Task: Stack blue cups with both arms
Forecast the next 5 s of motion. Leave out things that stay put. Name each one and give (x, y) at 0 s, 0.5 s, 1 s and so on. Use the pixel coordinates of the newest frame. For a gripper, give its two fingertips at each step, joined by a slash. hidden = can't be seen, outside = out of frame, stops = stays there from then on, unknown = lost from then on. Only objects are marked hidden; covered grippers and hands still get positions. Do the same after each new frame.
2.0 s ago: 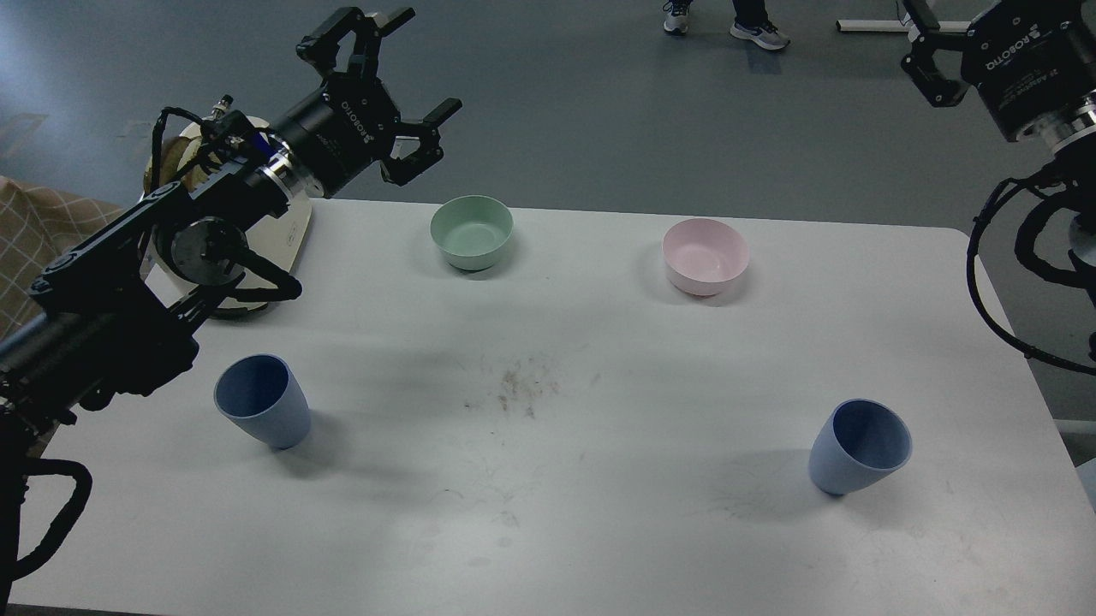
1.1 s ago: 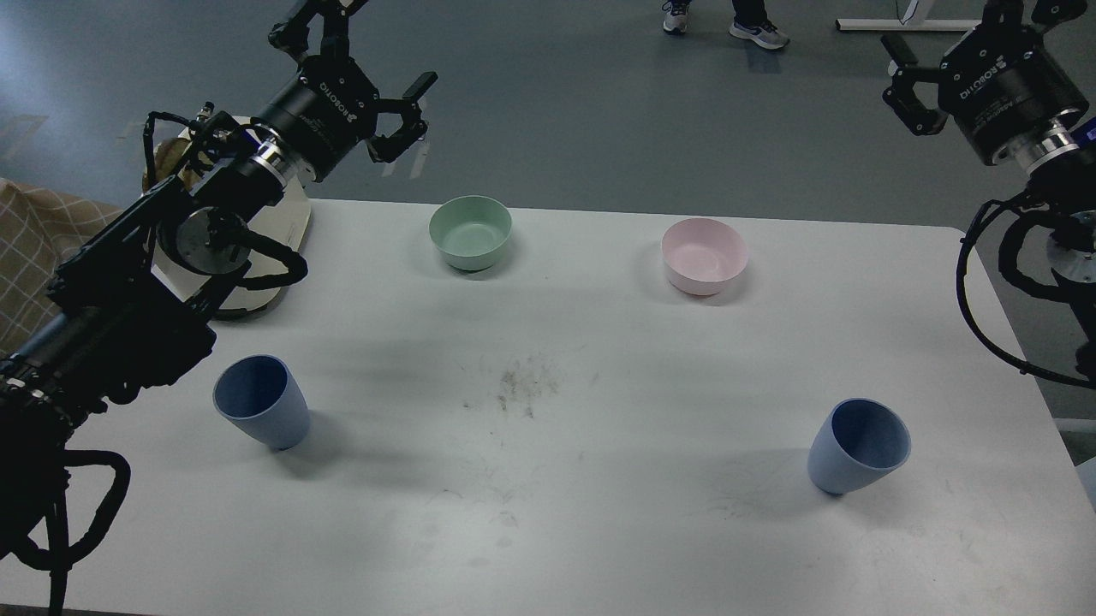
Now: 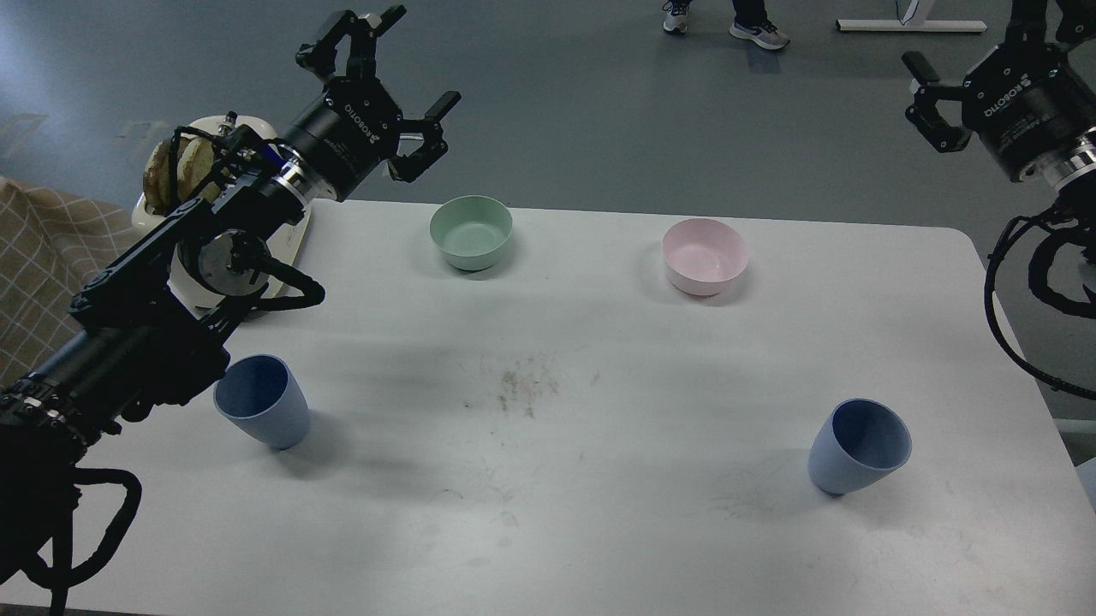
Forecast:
robot's left gripper: (401, 14)/(453, 91) (401, 16)/(451, 95) (408, 17)/(437, 98) (356, 62)/(331, 105) (280, 203)/(231, 197) (248, 335)/(196, 319) (260, 362)/(209, 351) (256, 377)/(204, 369) (263, 378)/(217, 370) (260, 380)/(241, 377) (249, 380)/(249, 380)

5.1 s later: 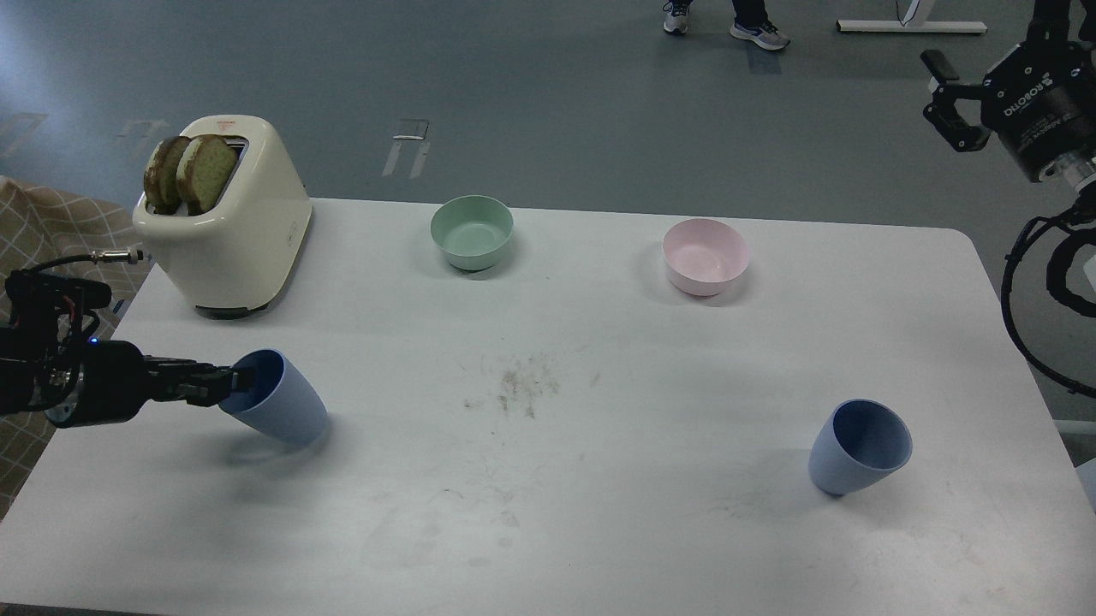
blue cup: (276, 397) (368, 320) (491, 323) (536, 367) (583, 386) (585, 409) (586, 424) stops
robot's left gripper: (250, 379)/(250, 379) (343, 298)/(343, 298) (475, 293)/(475, 293) (530, 337)/(530, 337) (578, 355)/(578, 355) (576, 385)/(576, 385) (585, 397)/(585, 397) (587, 408)/(580, 388) (594, 415)/(574, 354) (609, 184)/(561, 137) outside/(424, 27)
robot's right gripper: outside/(934, 44) outside outside outside outside outside outside outside outside outside (1089, 75)/outside

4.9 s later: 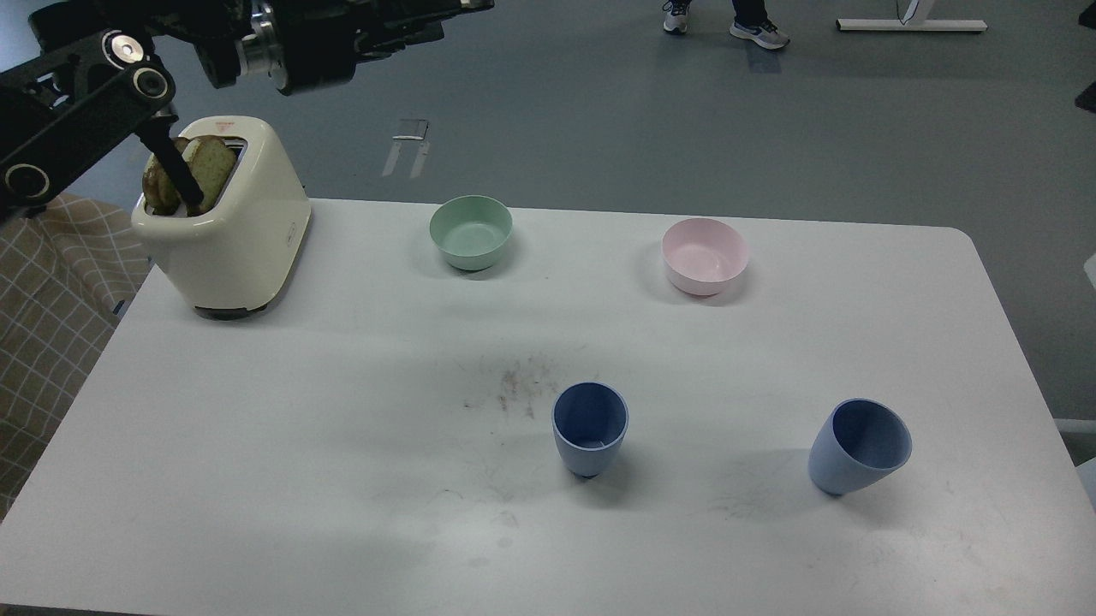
blue cup: (858, 447) (858, 447) (858, 447) (858, 447) (858, 447) (858, 447) (854, 447) (844, 362) (780, 225) (674, 281) (597, 357)
robot's left gripper: (496, 1)/(448, 26) outside/(419, 62) (396, 22)/(413, 92) stops
robot's right gripper: outside/(1078, 75) (1013, 232)/(1060, 265) (935, 385)/(994, 393) (913, 421)/(969, 421) (871, 423)/(924, 423) (860, 430)/(899, 429) (870, 428)/(873, 428) (869, 396)/(869, 396) (808, 201)/(808, 201) (659, 240)/(659, 240) (609, 319)/(609, 319)

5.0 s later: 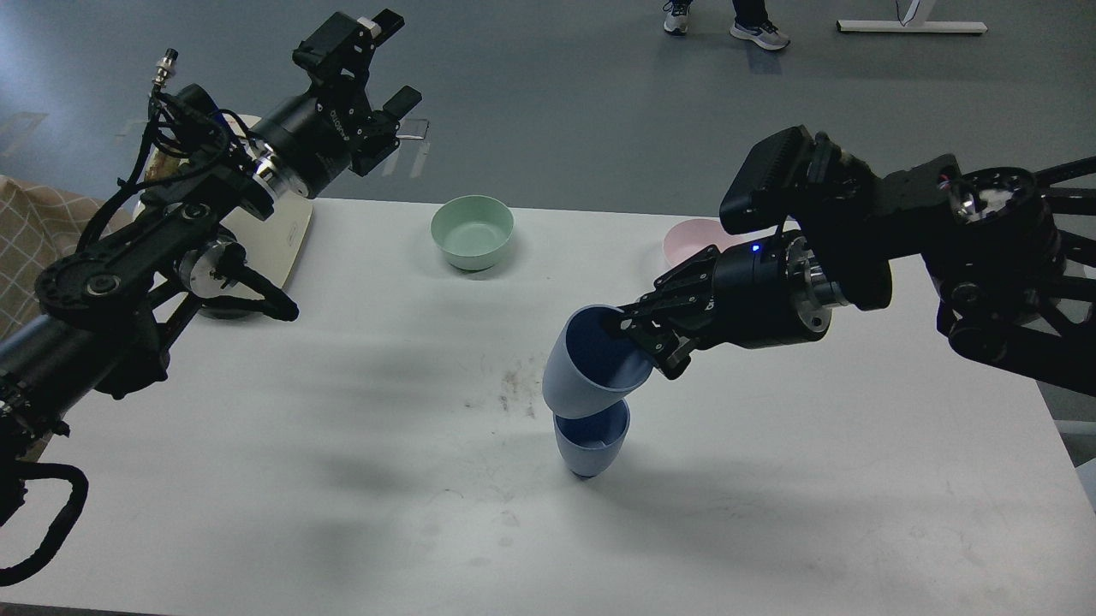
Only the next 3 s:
blue cup: (596, 361) (599, 388) (606, 387) (604, 391) (603, 395) (591, 398) (592, 403)
robot's right gripper: (609, 322)/(609, 322) (607, 356)/(607, 356) (615, 356)/(615, 356) (613, 362)/(613, 362) (603, 376)/(617, 352) (596, 389)/(632, 327) (604, 110)/(667, 64)

